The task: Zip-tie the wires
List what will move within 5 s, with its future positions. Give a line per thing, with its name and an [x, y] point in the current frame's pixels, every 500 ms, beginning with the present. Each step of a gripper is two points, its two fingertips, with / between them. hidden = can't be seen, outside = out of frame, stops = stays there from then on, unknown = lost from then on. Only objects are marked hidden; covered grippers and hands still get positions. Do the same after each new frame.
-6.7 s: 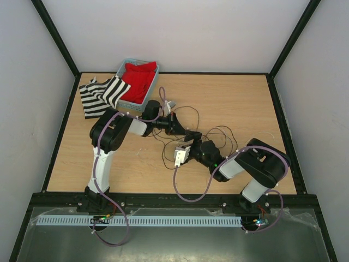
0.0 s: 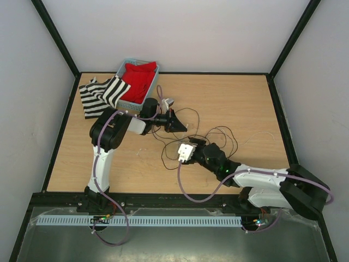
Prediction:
white zip tie: [183, 135] hidden hidden hidden [177, 147] hidden hidden [183, 138] stops
robot's right gripper: [182, 150]/[188, 138] [181, 141]/[188, 133] [175, 154]/[181, 147] [164, 143]/[170, 135] [158, 141]/[165, 131] [162, 143]/[171, 130] [175, 147]/[186, 134] [183, 156]/[190, 141] [181, 158]/[183, 143] [179, 153]/[179, 139] [175, 153]/[174, 141]

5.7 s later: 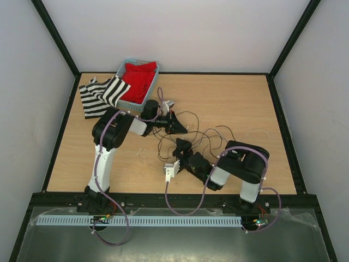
robot's right gripper: [177, 151]/[177, 139] [178, 146]/[178, 134] [174, 150]/[175, 138] [174, 153]/[176, 141] [175, 153]/[176, 141] [178, 149]/[179, 137] [173, 148]/[174, 135] [176, 150]/[179, 138] [180, 149]/[181, 142] [173, 155]/[176, 144] [168, 169]/[175, 157]

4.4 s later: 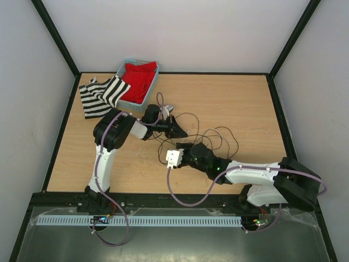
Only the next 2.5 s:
robot's right gripper: [173, 154]/[176, 144] [169, 167]/[175, 155] [167, 165]/[176, 154] [167, 168]/[173, 158] [167, 162]/[168, 161] [164, 152]/[164, 152]

